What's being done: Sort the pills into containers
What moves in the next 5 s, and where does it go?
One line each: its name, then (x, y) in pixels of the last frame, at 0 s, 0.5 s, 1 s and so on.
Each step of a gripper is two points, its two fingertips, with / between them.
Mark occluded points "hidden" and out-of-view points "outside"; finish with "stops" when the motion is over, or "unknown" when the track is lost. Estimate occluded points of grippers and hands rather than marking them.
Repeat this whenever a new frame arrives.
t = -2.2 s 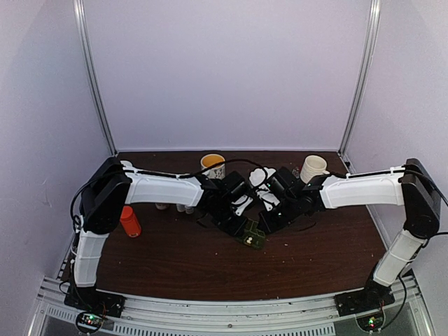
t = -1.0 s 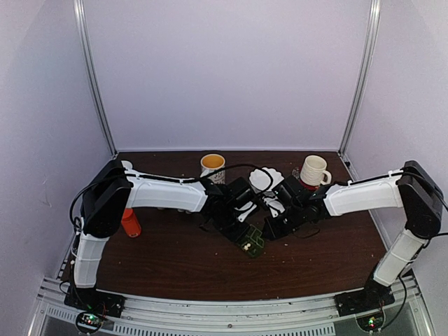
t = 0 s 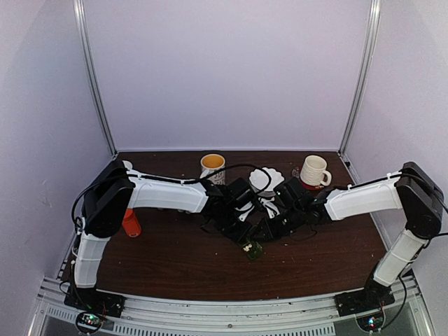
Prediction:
robot's left gripper: (241, 238)/(245, 240) (242, 236)/(247, 238) (239, 228)/(246, 230) (237, 229)/(247, 231) (240, 240)/(247, 242) (238, 246)/(244, 247) (238, 246)/(244, 247) (239, 247)/(245, 247) (236, 240)/(243, 241) (246, 227)/(246, 227) (243, 239)/(243, 239)

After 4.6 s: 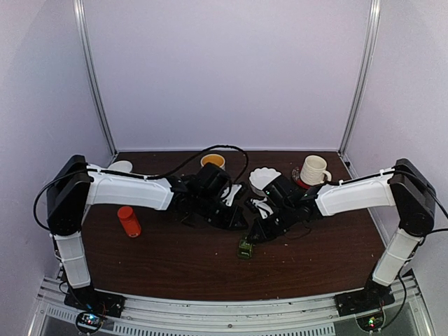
pill bottle with white and orange label: hidden hidden hidden hidden hidden (161, 198) (161, 198) (161, 197) (174, 194) (187, 190) (199, 188)
grey bottle cap: hidden hidden (158, 185) (158, 185) hidden hidden hidden (158, 185) (167, 180) (176, 174) (185, 170)
robot's left gripper: (247, 227)/(247, 227) (243, 240)/(243, 240) (245, 242)/(245, 242) (244, 242)/(244, 242) (233, 215)/(233, 215) (170, 193)/(192, 198) (143, 183)/(168, 188) (146, 181)/(165, 184) (152, 182)/(165, 185) (156, 168)/(168, 169) (187, 175)/(189, 180)
robot's right gripper: (248, 241)/(248, 241) (249, 241)/(249, 241) (251, 245)/(251, 245) (251, 245)/(251, 245) (250, 226)/(257, 224) (249, 219)/(268, 213) (248, 210)/(273, 203) (248, 209)/(273, 201) (249, 208)/(273, 201) (238, 206)/(260, 197) (217, 202)/(230, 186)

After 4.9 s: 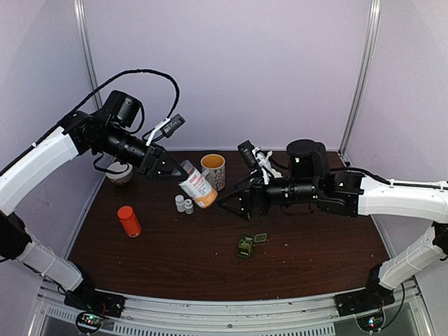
pill bottle with white and orange label: (198, 187) (203, 192) (206, 191) (209, 190) (220, 193) (220, 194) (202, 224) (195, 225) (191, 224) stops
grey bottle cap: (184, 169) (190, 172) (193, 172) (197, 173) (207, 179) (206, 179) (183, 212) (175, 214) (171, 212) stops
robot's left gripper: (183, 172)/(187, 177) (192, 175)/(191, 182) (194, 174)/(192, 182) (197, 175)/(200, 177) (203, 177)/(211, 174) (177, 157)/(173, 185) (175, 185)/(157, 231) (183, 191)/(165, 230) (181, 202)/(167, 229) (180, 200)/(164, 230) (182, 198)/(164, 232)
robot's right gripper: (218, 202)/(233, 187) (210, 212)/(214, 194) (203, 210)/(206, 199) (206, 207)/(216, 193) (222, 207)/(236, 191) (219, 212)/(228, 196) (207, 245)/(206, 229) (200, 246)/(198, 230) (196, 242)/(196, 228) stops

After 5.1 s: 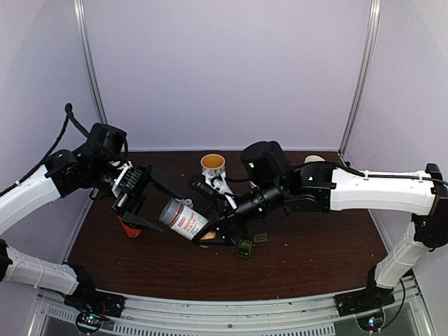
pill bottle with white and orange label: (190, 223) (194, 220) (213, 205) (223, 196) (233, 190) (247, 186) (261, 181) (263, 181) (268, 180) (277, 180) (285, 183)
grey bottle cap: (170, 211) (176, 208) (197, 192) (205, 183) (196, 191) (182, 208) (169, 225) (170, 229) stops
robot's left gripper: (182, 199)/(164, 231) (186, 201)/(174, 221) (211, 185)/(210, 189) (214, 181)/(217, 176) (195, 169)/(197, 163) (169, 200)/(181, 201) (163, 220)/(176, 223) (161, 224)/(180, 230) (153, 193)/(178, 199) (215, 200)/(225, 208) (247, 213)/(252, 220)
robot's right gripper: (194, 241)/(195, 227) (197, 237)/(199, 223) (220, 216)/(230, 199) (227, 207)/(240, 191) (238, 204)/(252, 190) (250, 190)/(265, 179) (253, 192)/(268, 183) (254, 195)/(269, 186) (260, 193)/(274, 185) (269, 191)/(283, 183) (278, 196)/(291, 188)

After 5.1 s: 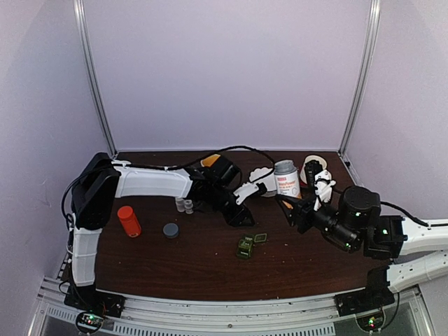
green pill organizer: (246, 246) (246, 246) (245, 246) (248, 243) (249, 241) (251, 242) (252, 244) (252, 244) (251, 243) (246, 242) (234, 241)
pill bottle with white and orange label: (288, 184) (286, 186) (286, 186) (286, 186) (288, 187) (290, 187) (290, 188) (291, 188) (291, 188) (286, 194) (264, 225)
robot's left gripper: (249, 218)/(253, 225) (248, 230)/(250, 235) (243, 234)/(245, 238) (241, 231)/(244, 235) (237, 227)/(241, 232) (235, 231)/(240, 235) (238, 229)/(244, 233) (235, 236)/(241, 239) (237, 236)/(243, 239) (234, 238)/(235, 239) (222, 237)/(222, 237)
robot's right gripper: (278, 197)/(292, 189) (276, 199)/(290, 191) (276, 199)/(290, 191) (276, 199)/(290, 191) (278, 197)/(292, 189) (281, 200)/(294, 192) (281, 201)/(294, 194) (282, 201)/(295, 193) (282, 201)/(295, 194) (281, 202)/(295, 194) (258, 240)/(267, 228)

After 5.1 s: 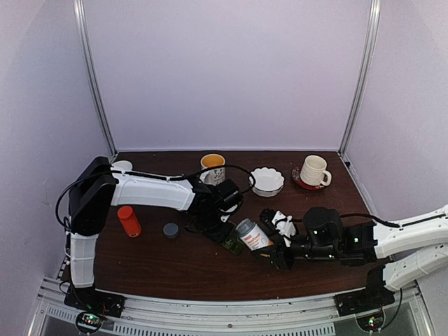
pill bottle with white and orange label: (255, 239) (250, 264) (245, 259) stops
robot's right gripper: (253, 254)/(261, 240) (250, 278)/(256, 265) (246, 273)/(252, 261) (248, 276)/(254, 265) (248, 271)/(255, 262) stops

